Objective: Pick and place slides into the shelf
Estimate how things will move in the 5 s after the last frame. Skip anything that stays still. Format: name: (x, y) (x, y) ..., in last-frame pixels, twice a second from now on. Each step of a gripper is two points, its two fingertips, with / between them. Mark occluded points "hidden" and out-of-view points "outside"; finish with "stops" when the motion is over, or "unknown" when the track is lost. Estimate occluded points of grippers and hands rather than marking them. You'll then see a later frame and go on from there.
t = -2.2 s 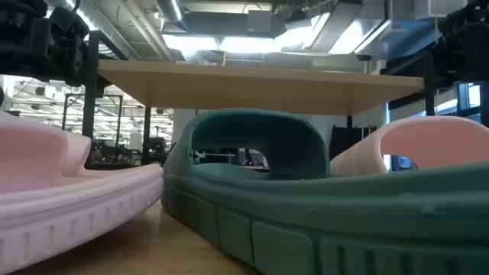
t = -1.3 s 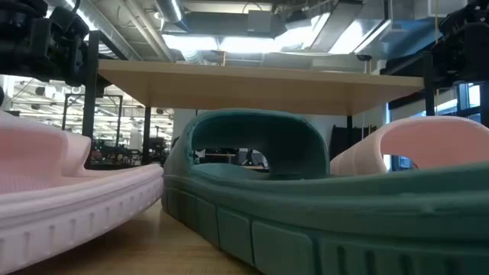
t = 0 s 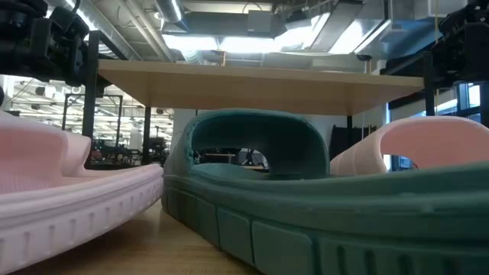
robot's left gripper: (134, 75)/(130, 69) (134, 74)/(130, 69) (134, 74)/(130, 69) (134, 74)/(130, 69) (134, 74)/(130, 69) (134, 75)/(130, 69) (134, 74)/(130, 69) (134, 74)/(130, 69) (131, 63)/(127, 57) (131, 64)/(128, 59) (131, 66)/(127, 61)
robot's right gripper: (386, 57)/(380, 66) (386, 57)/(380, 66) (386, 57)/(380, 66) (386, 57)/(380, 66) (387, 54)/(380, 62) (392, 19)/(388, 30) outside outside outside outside outside

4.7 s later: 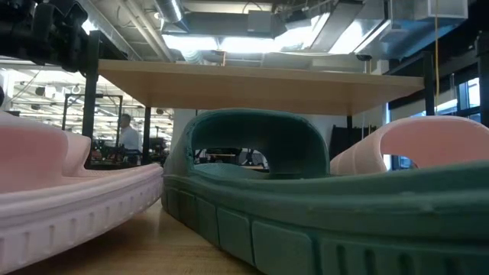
dark green slide sandal: hidden hidden hidden hidden (486, 153) (476, 137) (448, 82) (401, 72) (354, 61) (317, 53) (318, 55)
pink slide sandal: (419, 172) (419, 172) (419, 172) (419, 172) (411, 174) (407, 176) stops
robot's left gripper: (131, 64)/(128, 59) (130, 69)/(127, 64) (130, 69)/(127, 65) (129, 78)/(127, 75) (129, 79)/(127, 75) (129, 79)/(127, 75) (129, 79)/(127, 75) (129, 79)/(127, 75) (129, 80)/(127, 76) (126, 88)/(124, 85) (126, 88)/(124, 85)
robot's right gripper: outside outside outside outside outside outside outside outside outside (305, 64)/(305, 64) (304, 67)/(305, 64)

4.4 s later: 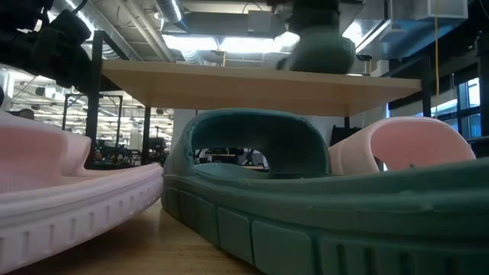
dark green slide sandal: (329, 195) (329, 195) (329, 195) (329, 195) (329, 195) (329, 195) (329, 195) (329, 195) (329, 194) (327, 176) (290, 60)
robot's right gripper: (302, 59)/(302, 59) (304, 67)/(305, 65) (303, 64)/(305, 57) (303, 55)/(306, 49) outside/(313, 8) outside outside (271, 84)/(253, 70) (252, 130)/(245, 106) (253, 121)/(252, 121) outside

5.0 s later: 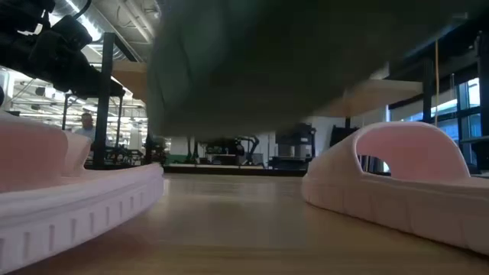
dark green slide sandal: (290, 60) (276, 51) (261, 42) (246, 34) (244, 31) (258, 31) (260, 32) (255, 35) (253, 36) (250, 48) (251, 52)
robot's left gripper: (124, 93)/(122, 90) (122, 97)/(120, 93) (120, 102)/(118, 99) stops
robot's right gripper: outside outside (239, 18)/(239, 18) (250, 28)/(250, 28) (248, 18)/(249, 18) (259, 21)/(259, 21) (258, 27)/(258, 27) (253, 29)/(253, 29) (251, 32)/(251, 32) (248, 52)/(248, 51) (250, 54)/(251, 51)

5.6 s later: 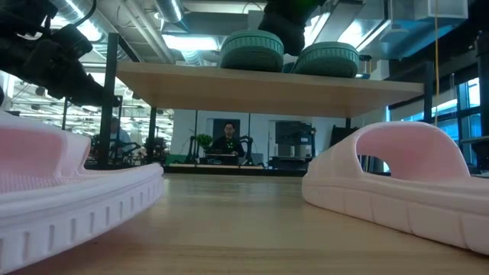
robot's right gripper: (249, 57)/(253, 50) (255, 21)/(258, 17) outside outside outside outside outside outside outside outside outside

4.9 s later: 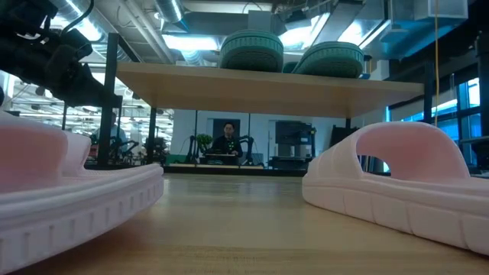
pink slide sandal: (399, 184) (399, 184) (393, 184) (391, 184) (388, 184) stops
pink slide sandal: hidden (475, 121) (452, 115) (443, 156) (424, 163) (413, 168) stops
robot's right gripper: outside outside (472, 100)/(472, 100) (426, 150)/(426, 150) (387, 156)/(387, 156) (392, 164)/(385, 150) (401, 138)/(390, 123) outside outside outside outside

